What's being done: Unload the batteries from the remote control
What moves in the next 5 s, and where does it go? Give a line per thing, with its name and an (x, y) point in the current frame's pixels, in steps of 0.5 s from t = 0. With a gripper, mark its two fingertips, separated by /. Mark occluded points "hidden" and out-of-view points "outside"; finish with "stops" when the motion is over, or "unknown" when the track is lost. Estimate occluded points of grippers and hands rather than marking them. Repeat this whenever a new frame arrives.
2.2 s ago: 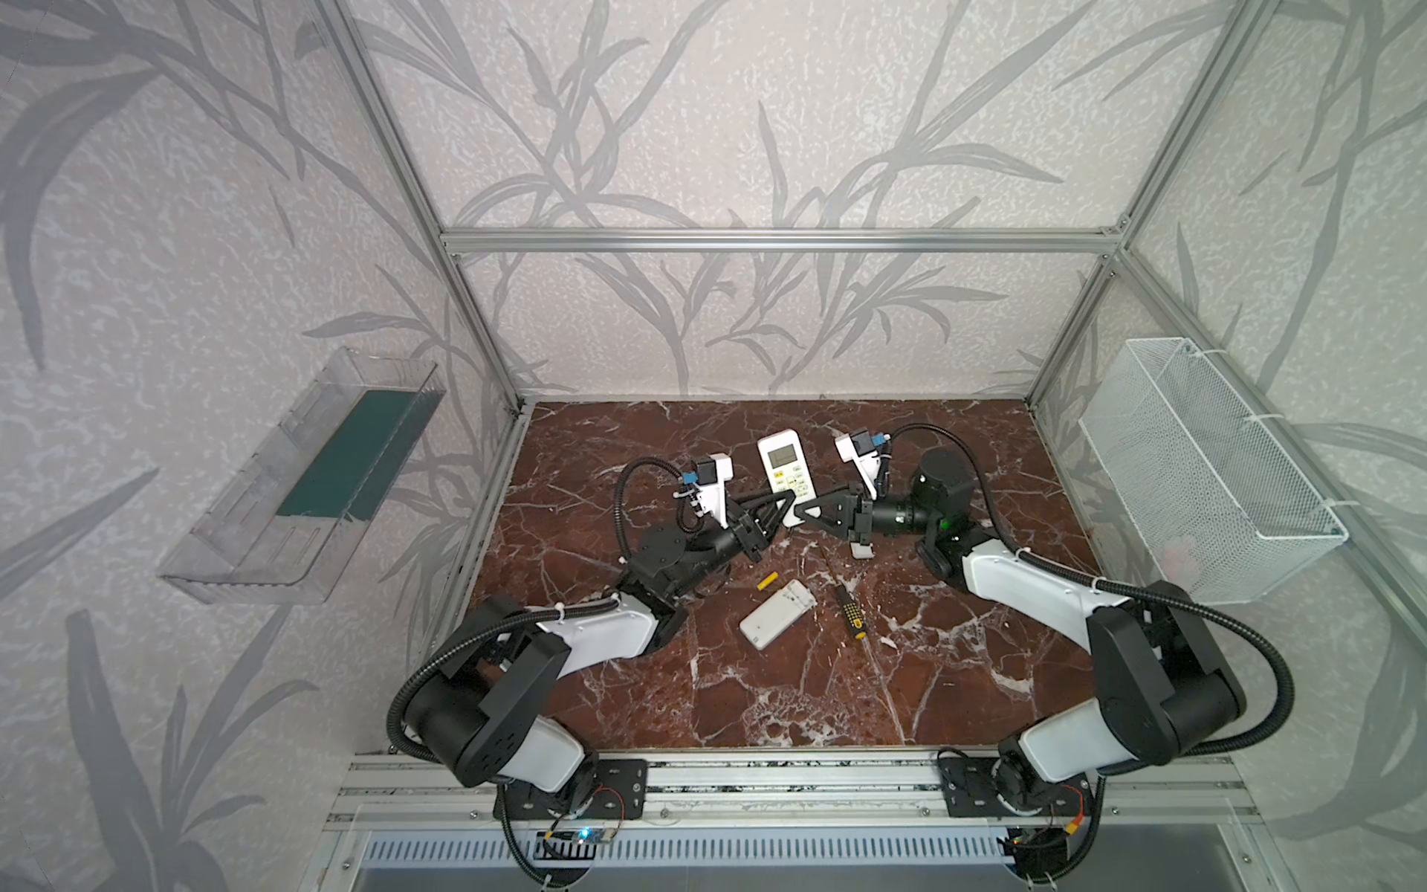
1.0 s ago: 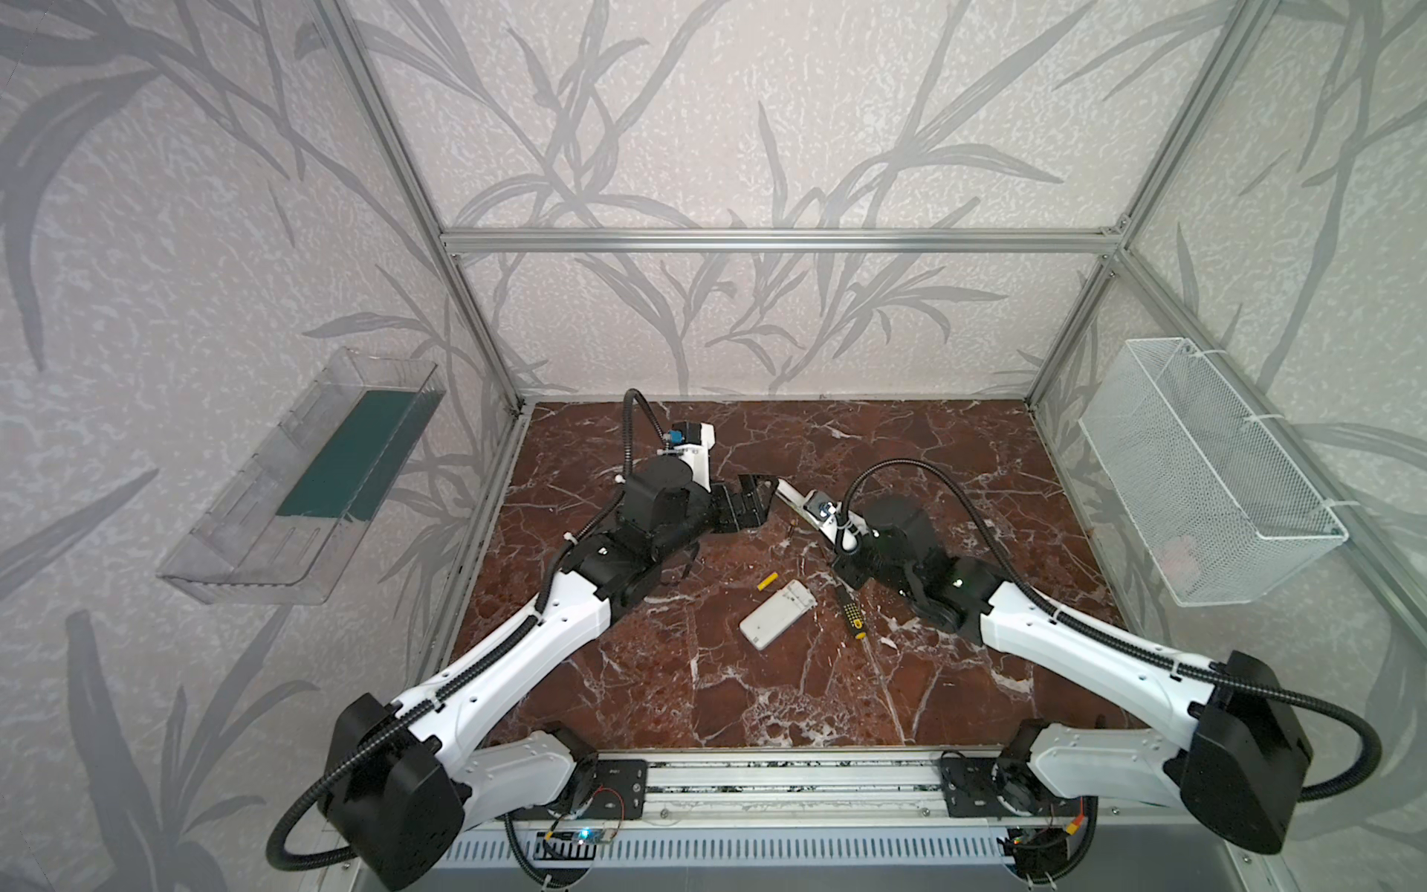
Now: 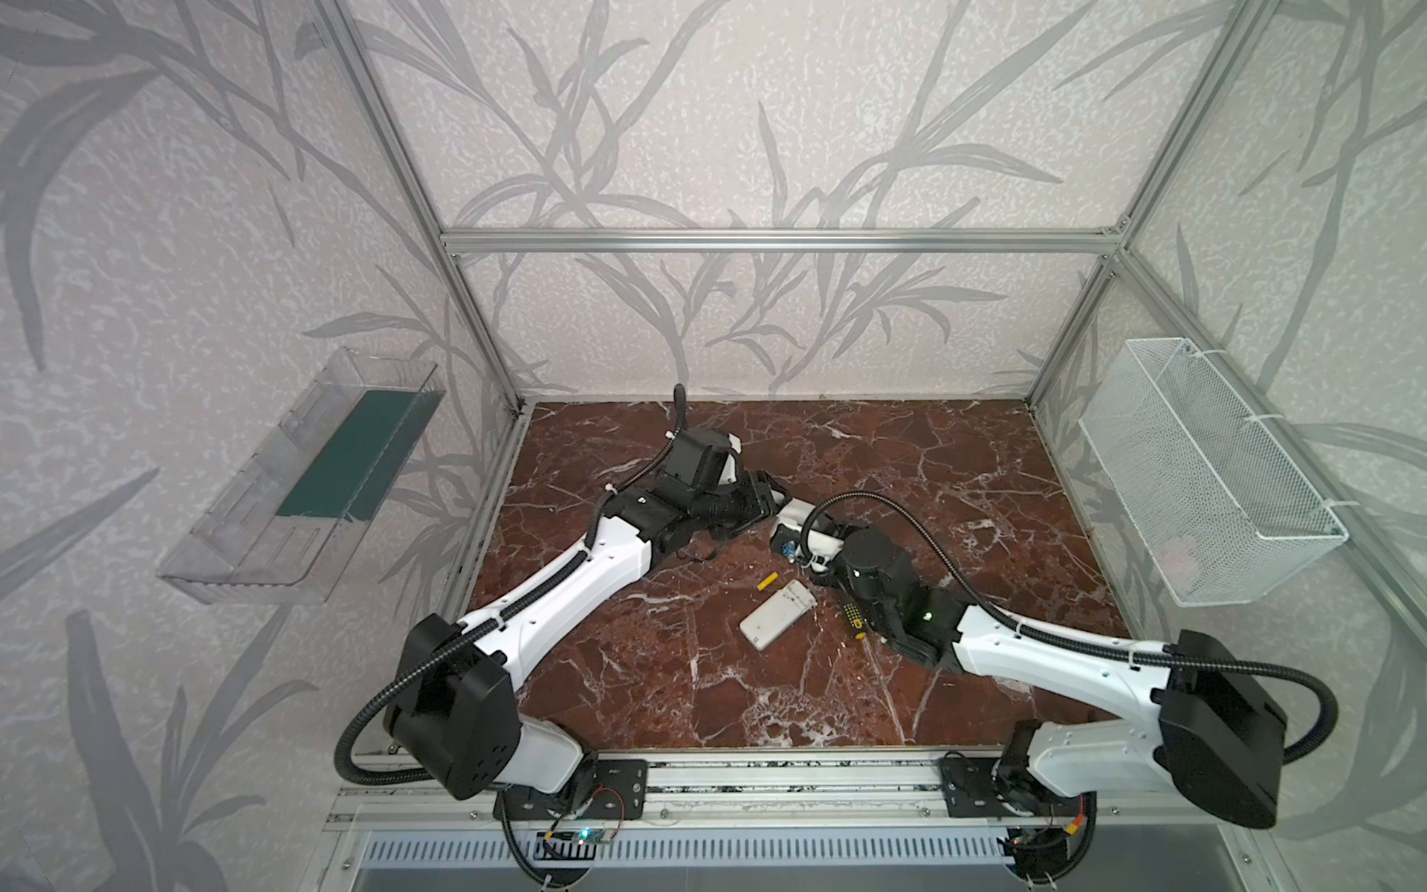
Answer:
white remote with display and green batteries: (796, 515) (790, 515) (774, 517) (759, 514) (766, 501) (775, 490) (779, 487) (780, 489) (781, 491) stops
small white battery cover: hidden hidden hidden (781, 526) (791, 512) (803, 501) (808, 498) (810, 500) (812, 504) stops
left gripper: (783, 486)/(776, 508) (779, 489)/(771, 510) (766, 495)/(756, 514) (755, 496)/(743, 517) (762, 486)/(747, 510) (770, 476)/(753, 501) (774, 474)/(756, 498) (774, 476)/(756, 500) (774, 478)/(757, 503) stops
right gripper: (816, 533)/(809, 551) (811, 532)/(804, 551) (808, 539)/(804, 560) (813, 539)/(823, 564) (809, 520)/(825, 544) (809, 501)/(821, 522) (806, 492)/(814, 512) (802, 491)/(810, 511) (806, 494)/(815, 512) stops

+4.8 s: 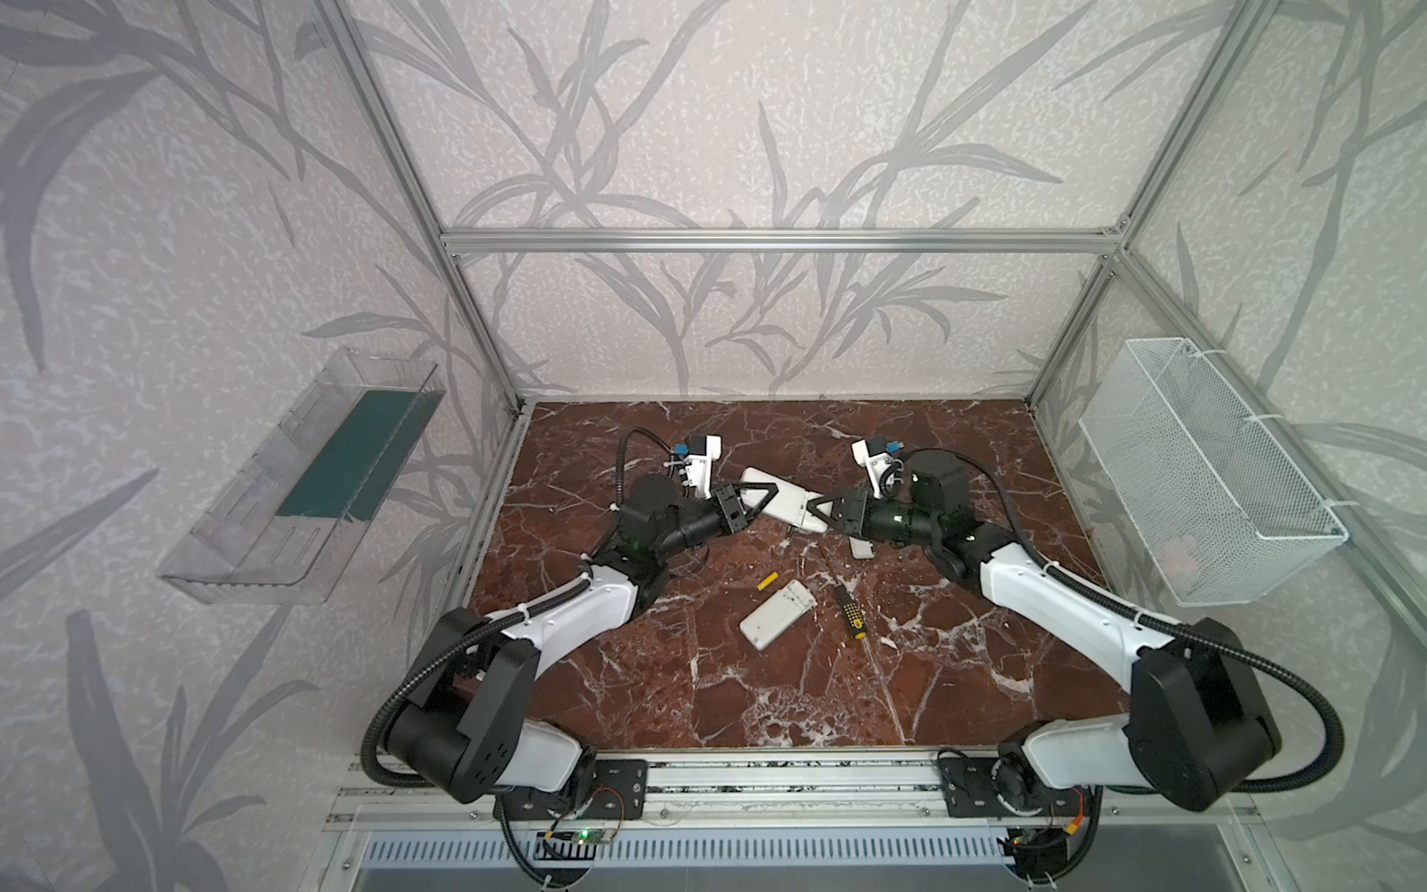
white remote with display and green batteries: (785, 500) (787, 500) (790, 501) (792, 503) (777, 502) (751, 494) (754, 500) (760, 513) (767, 526) stops
small white battery cover: (816, 513) (819, 514) (822, 514) (827, 517) (840, 520) (859, 496) (870, 464) stops
left gripper: (778, 486)/(760, 508) (780, 486)/(762, 509) (781, 486)/(763, 510) (783, 488)/(765, 512) (771, 487)/(752, 513) (749, 480)/(734, 507) (752, 487)/(736, 513) (760, 501)/(744, 524) (768, 514)/(751, 535) stops
right gripper: (807, 504)/(818, 520) (812, 504)/(822, 520) (817, 504)/(826, 521) (821, 506)/(830, 523) (831, 509)/(840, 526) (847, 504)/(854, 523) (845, 510)/(847, 530) (823, 525)/(818, 545) (800, 540)/(790, 560) (791, 543)/(778, 563) (789, 540)/(778, 557)

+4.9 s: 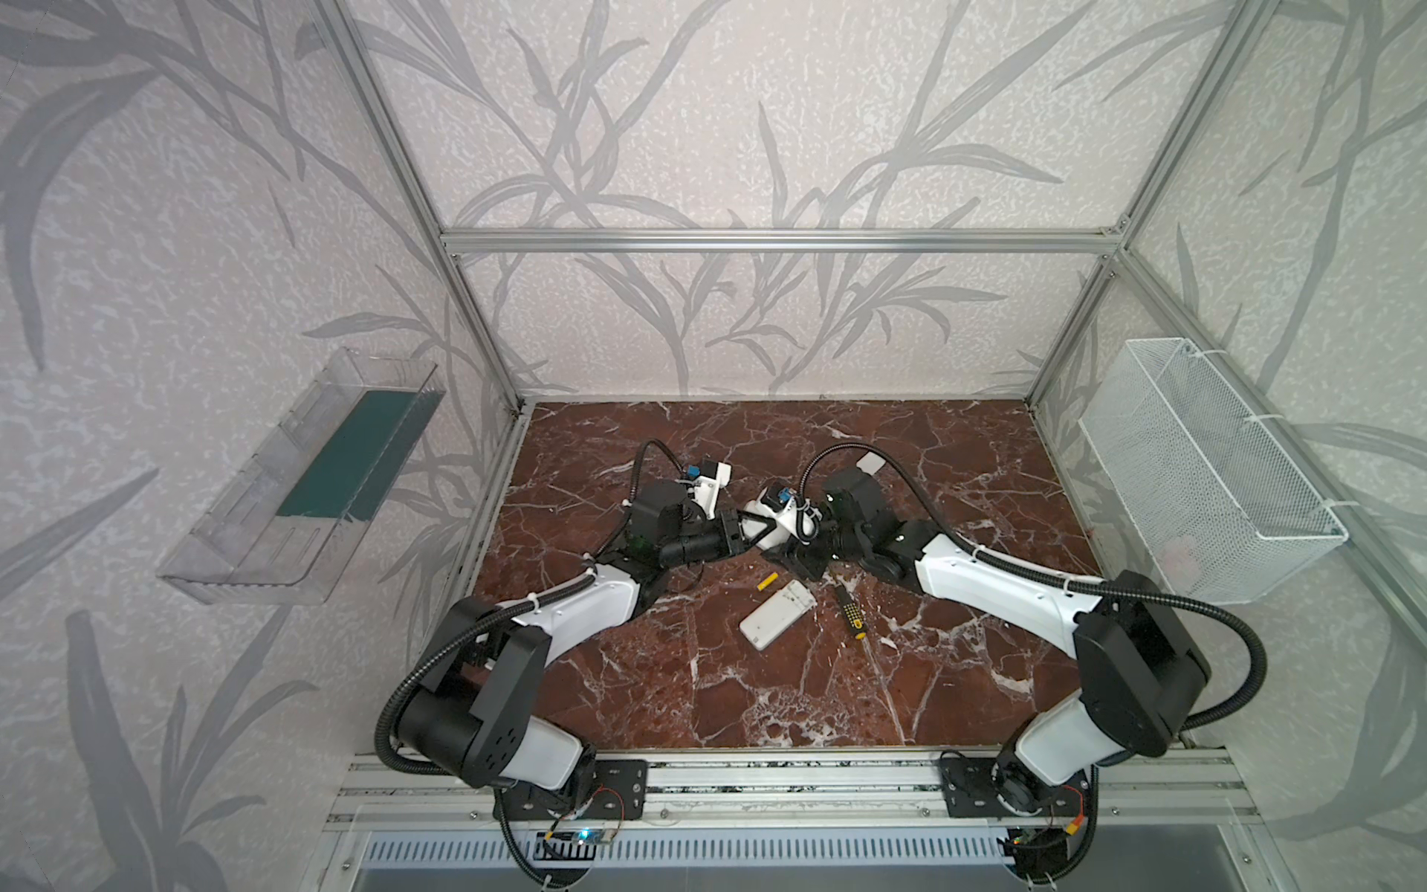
white remote with display and green batteries: (771, 531) (771, 531) (778, 551) (747, 653) (743, 656) (743, 644) (744, 614) (742, 621) stops
left gripper: (774, 522)/(756, 542) (771, 520)/(756, 542) (713, 495)/(709, 520) (682, 491)/(678, 515) (678, 491)/(674, 515) (675, 491)/(671, 515) (673, 493)/(669, 515) (671, 493)/(667, 515) (673, 493)/(668, 517) (676, 487)/(672, 514) (687, 502)/(681, 529)
right gripper: (789, 540)/(778, 557) (789, 540)/(778, 557) (798, 555)/(785, 578) (771, 649)/(758, 680) (766, 649)/(755, 680) (765, 638)/(756, 667) (764, 609)/(756, 638) (763, 614)/(754, 643) (763, 620)/(754, 649) (773, 597)/(761, 623) (812, 570)/(804, 593)

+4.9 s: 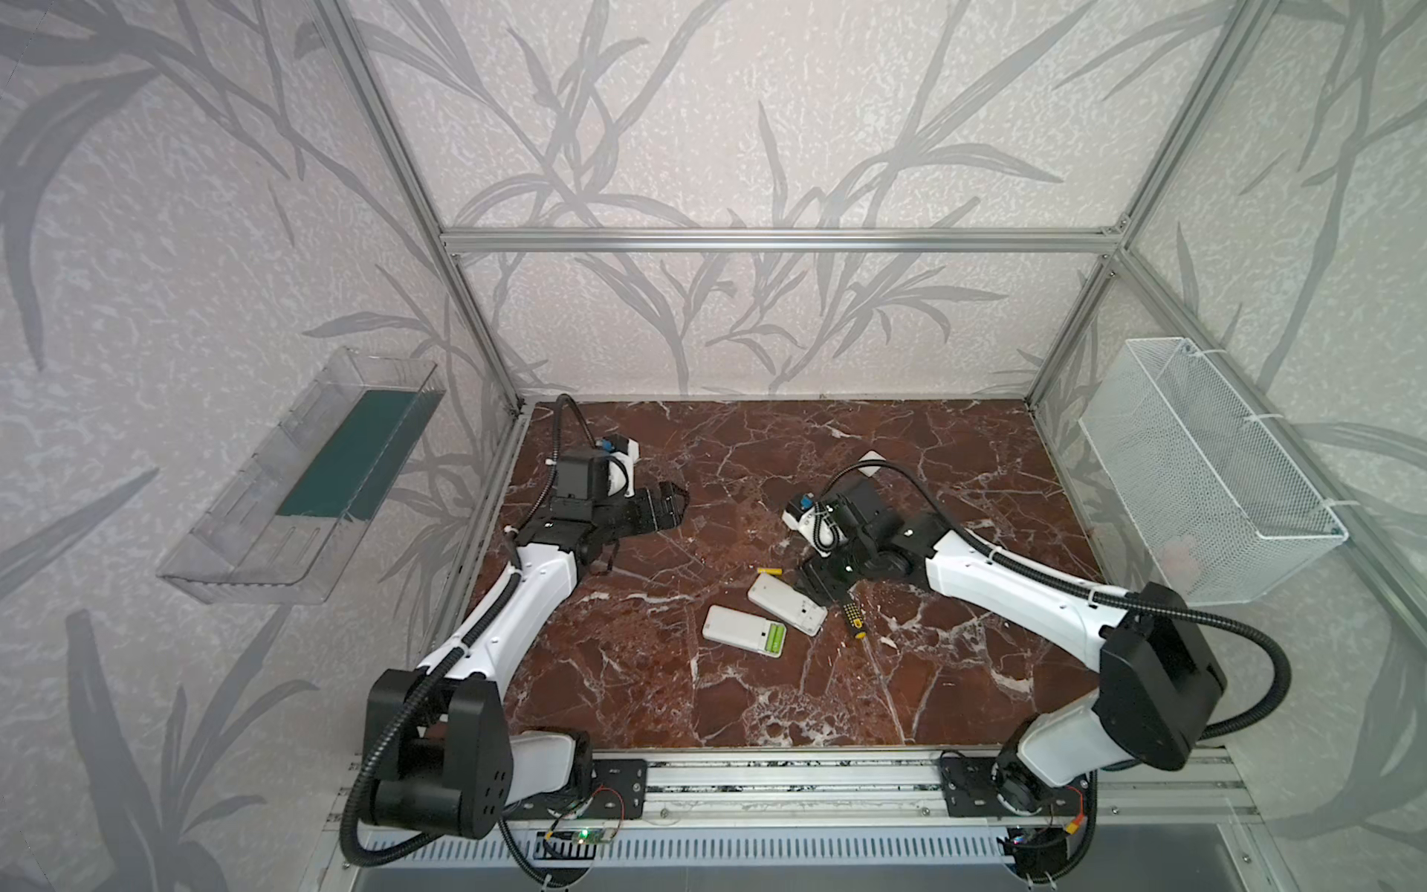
black and yellow screwdriver: (845, 602) (845, 602) (845, 601) (845, 596) (822, 567) (812, 551) (812, 547) (813, 544) (813, 539) (811, 532) (810, 526)
left gripper: (682, 491)/(680, 520) (705, 546)/(686, 568) (723, 577)/(695, 598) (743, 537)/(720, 568) (749, 493)/(735, 526) (769, 498)/(756, 528) (774, 497)/(760, 525) (776, 492)/(763, 518) (769, 489)/(756, 513) (762, 485)/(748, 505) (760, 481)/(747, 499)
right gripper: (805, 564)/(798, 589) (840, 593)/(829, 608) (861, 611)/(848, 620) (863, 609)/(851, 618) (852, 598)/(843, 609) (848, 590)/(839, 601) (847, 587)/(838, 598) (849, 582)/(840, 595) (853, 570)/(846, 583) (856, 555)/(849, 568) (852, 545)/(846, 559)

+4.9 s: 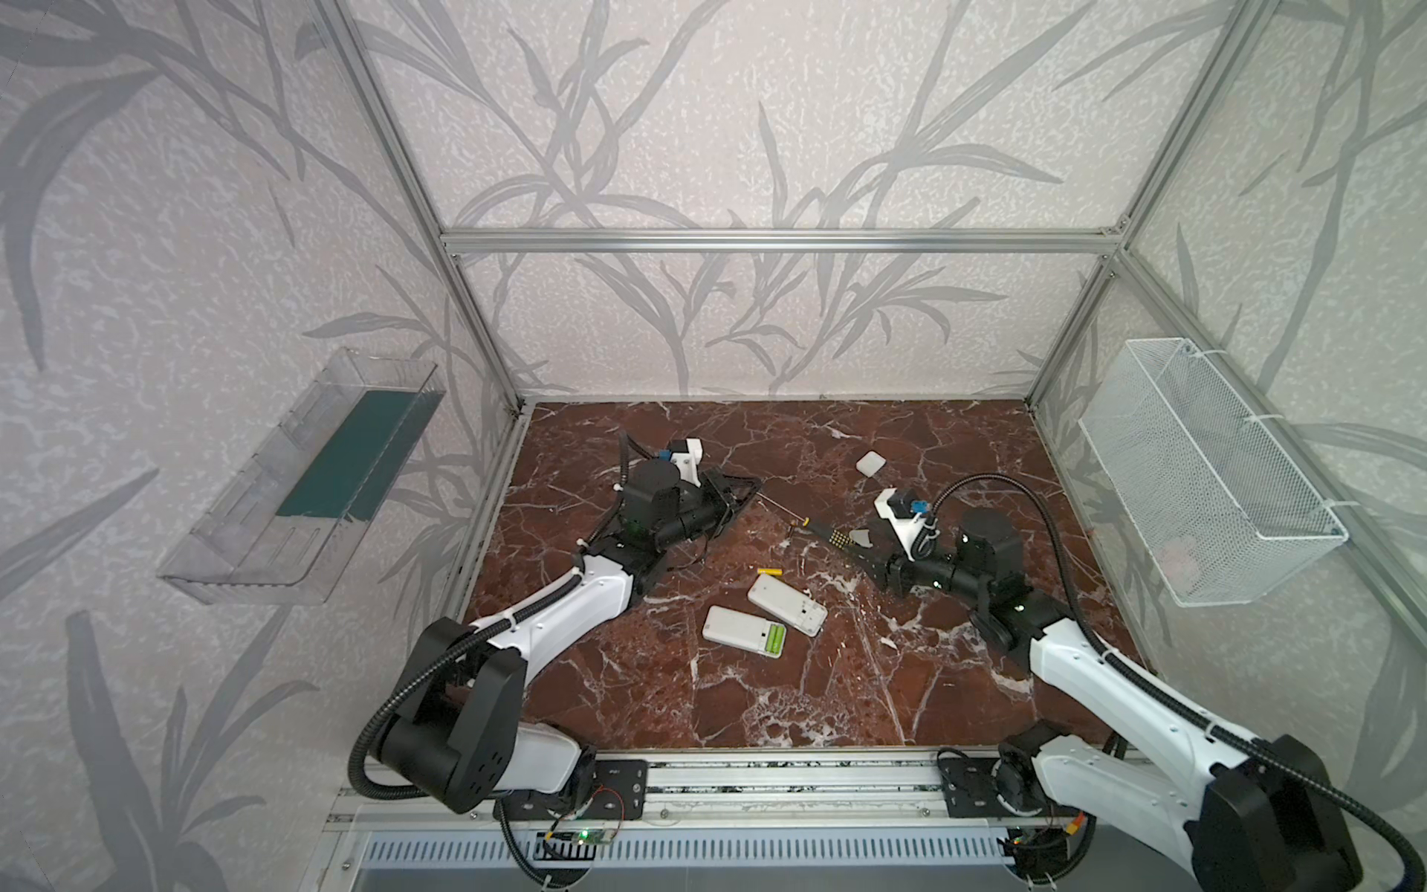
black and yellow screwdriver: (809, 526) (811, 526) (812, 526) (812, 525) (810, 531) (822, 554) (838, 574) (853, 598) (861, 616) (858, 622) (856, 630)
left gripper: (760, 482)/(747, 500) (760, 480)/(748, 498) (760, 479)/(749, 497) (762, 479)/(749, 497) (751, 471)/(738, 489) (729, 461)/(721, 491) (721, 561)/(704, 582) (721, 624)/(696, 638) (726, 649)/(693, 658) (727, 637)/(712, 661) (735, 627)/(732, 658)
right gripper: (854, 546)/(847, 560) (847, 540)/(841, 555) (840, 535)/(835, 551) (837, 534)/(832, 549) (836, 541)/(832, 557) (840, 558)/(833, 572) (851, 578)/(843, 590) (865, 601)/(856, 612) (872, 617)/(863, 630) (870, 624)/(861, 636) (870, 632)/(861, 643)

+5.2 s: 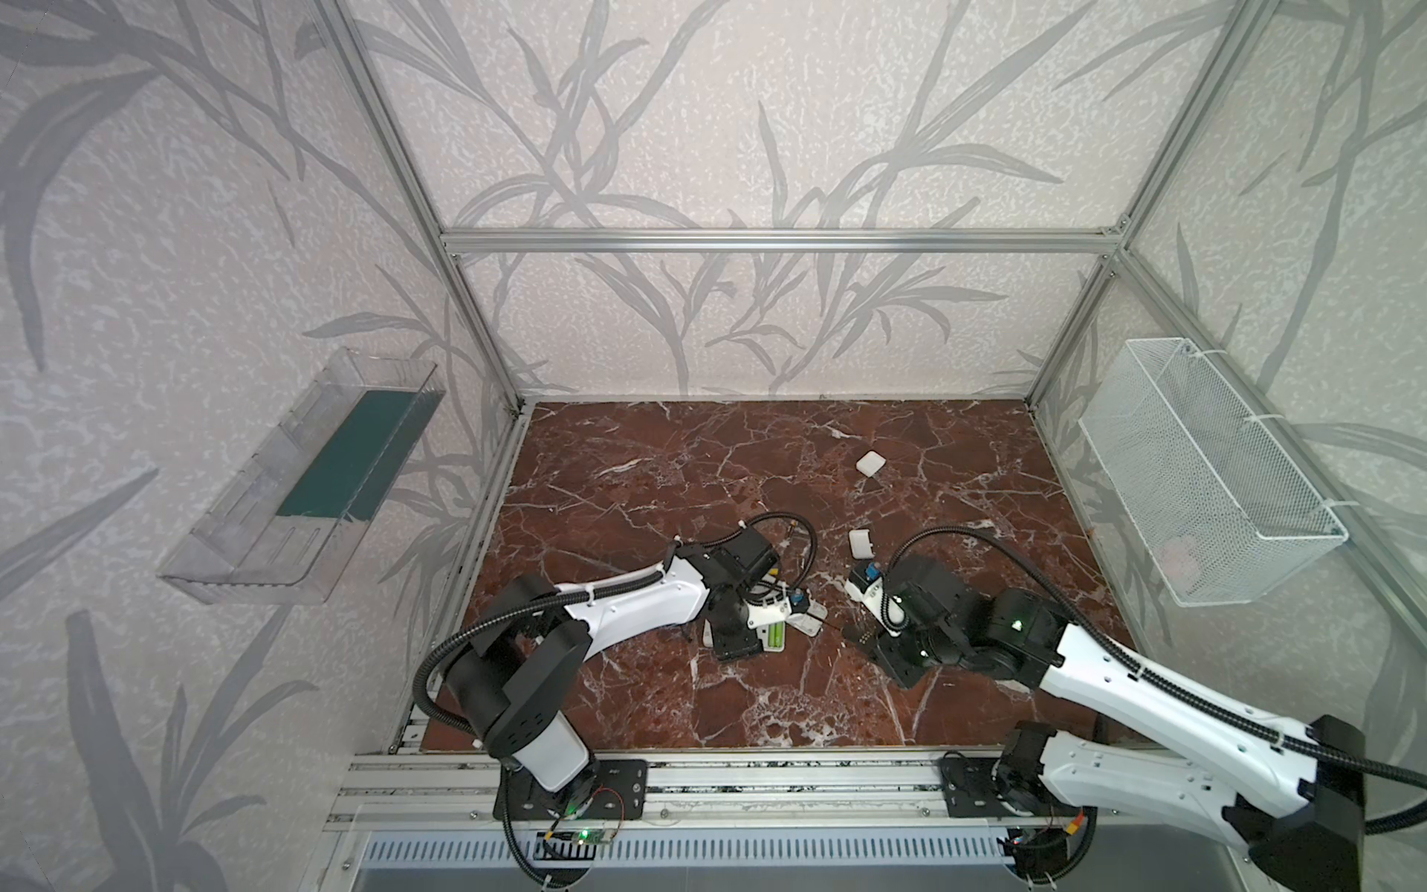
black and yellow screwdriver: (856, 633) (838, 665) (833, 665) (833, 645) (829, 644) (827, 644) (827, 647) stops
left gripper: (740, 624)/(740, 656) (742, 622)/(747, 649) (748, 605)/(726, 623) (755, 606)/(728, 623) (729, 630)/(733, 653) stops
right gripper: (870, 636)/(861, 647) (852, 665)/(845, 678) (848, 665)/(841, 678) (853, 648)/(846, 662) (849, 646)/(842, 660) (847, 647)/(841, 660) (847, 649)/(841, 662) (847, 649)/(841, 662) (847, 651)/(841, 664) stops

